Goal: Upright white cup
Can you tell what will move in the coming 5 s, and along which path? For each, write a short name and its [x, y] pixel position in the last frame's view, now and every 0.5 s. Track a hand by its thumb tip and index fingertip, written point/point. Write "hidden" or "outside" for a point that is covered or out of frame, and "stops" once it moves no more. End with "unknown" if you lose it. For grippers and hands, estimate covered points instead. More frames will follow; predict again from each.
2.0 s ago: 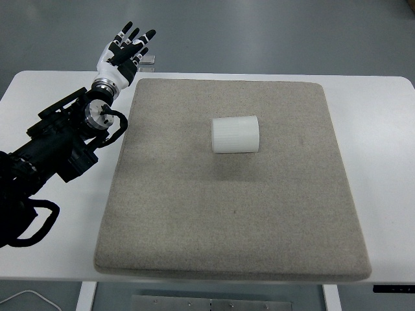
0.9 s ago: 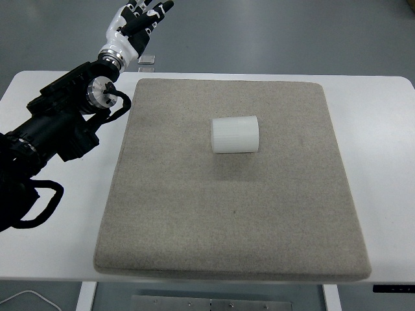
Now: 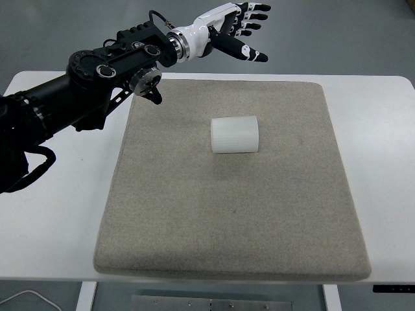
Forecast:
white cup: [235, 135] [235, 135] [235, 135] [235, 135] [235, 135] [235, 135] [235, 135] [232, 135] [234, 117] [217, 82] [187, 57]
black and white robot hand: [267, 59]/[270, 8] [276, 87]/[286, 36] [277, 105]/[289, 58] [270, 128]/[286, 85] [260, 144]/[279, 104] [247, 150]/[267, 111] [241, 157]/[262, 119] [240, 155]/[259, 123] [244, 136]/[262, 102] [229, 97]/[242, 59] [194, 69]/[203, 24]

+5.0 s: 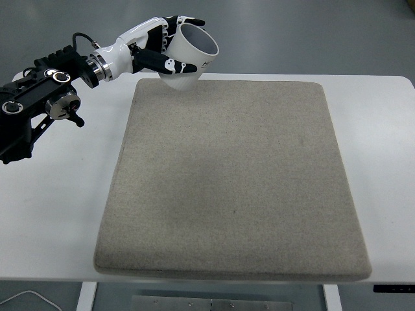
white cup: [189, 56] [159, 68] [149, 86] [158, 98] [160, 105] [163, 118] [165, 119] [164, 120] [161, 123] [158, 126] [157, 127]
black and white robot hand: [196, 69]/[204, 23] [165, 78]/[169, 32] [154, 94]/[156, 52] [163, 105]/[165, 65] [165, 112]/[167, 72] [167, 124]/[170, 87] [170, 125]/[172, 88] [170, 123]/[172, 84] [171, 117]/[170, 73] [166, 96]/[163, 48] [159, 48]/[149, 13]

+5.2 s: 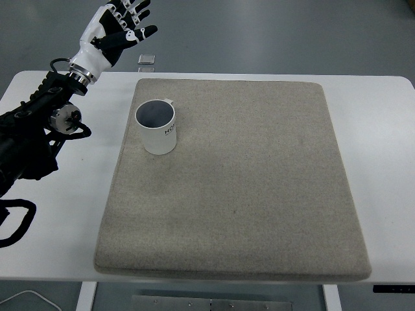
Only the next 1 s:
black and white robot hand: [156, 29]/[143, 0] [148, 3]/[122, 0] [142, 24]/[122, 10]

